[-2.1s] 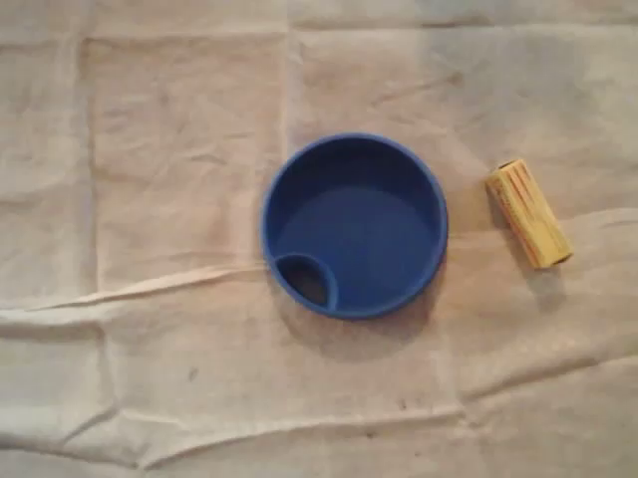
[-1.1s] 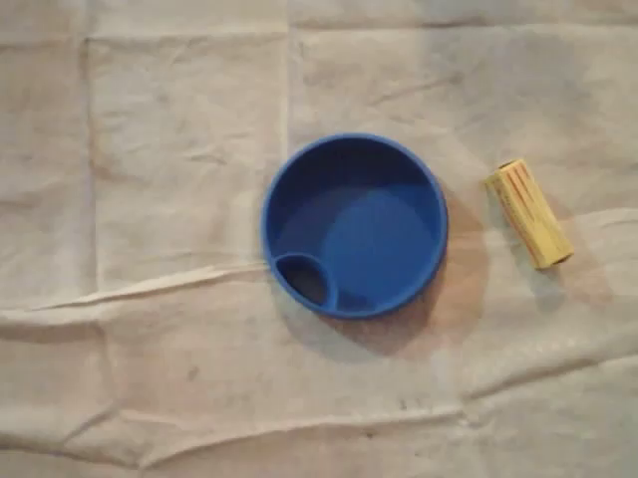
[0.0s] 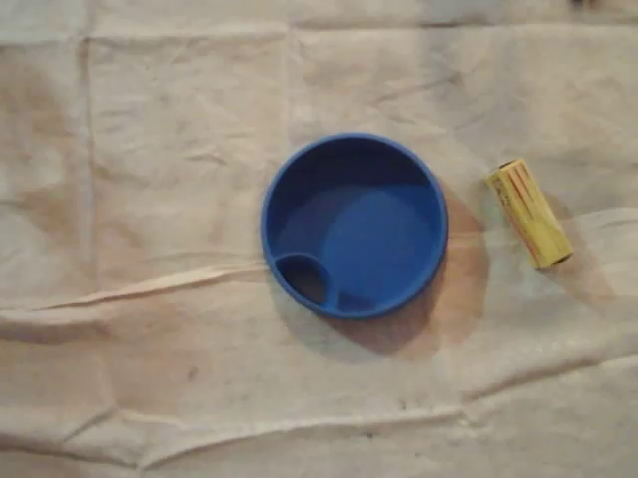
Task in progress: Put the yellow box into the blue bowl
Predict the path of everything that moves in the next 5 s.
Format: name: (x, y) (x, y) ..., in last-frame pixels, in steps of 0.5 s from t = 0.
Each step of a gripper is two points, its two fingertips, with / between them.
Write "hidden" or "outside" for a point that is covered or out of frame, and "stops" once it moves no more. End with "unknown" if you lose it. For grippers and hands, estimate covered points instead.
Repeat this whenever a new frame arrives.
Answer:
black robot gripper: (576, 5)/(593, 6) (555, 62)/(591, 51) (534, 119)/(589, 96) (516, 161)/(581, 132) (502, 181)/(567, 152) (491, 196)/(555, 168) (488, 196)/(551, 168) (485, 195)/(547, 168) (485, 195)/(547, 168) (488, 200)/(541, 176) (490, 206)/(532, 186)

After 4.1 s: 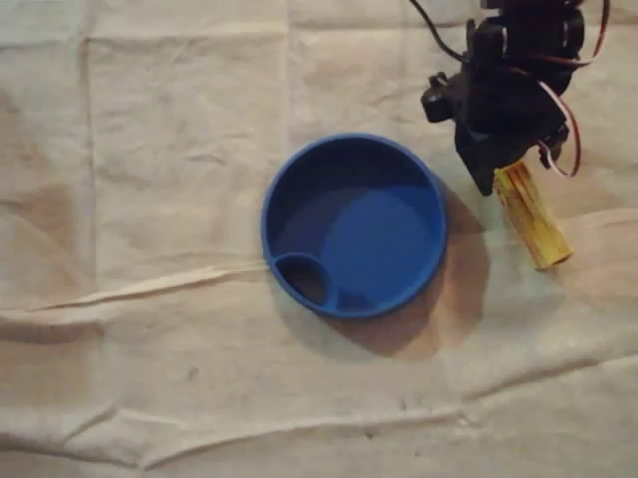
yellow box: (530, 213) (526, 216) (522, 219) (519, 221) (518, 198) (474, 164) (388, 175) (369, 227) (345, 218) (350, 201) (365, 207)
black robot gripper: (485, 195)/(547, 168) (488, 201)/(539, 178) (491, 207)/(530, 187) (492, 210)/(526, 193) (493, 185)/(529, 170) (453, 145)/(491, 138) (372, 151)/(412, 154) (353, 201)/(393, 206) (332, 189)/(370, 199) (331, 174)/(375, 187) (328, 186)/(399, 209)

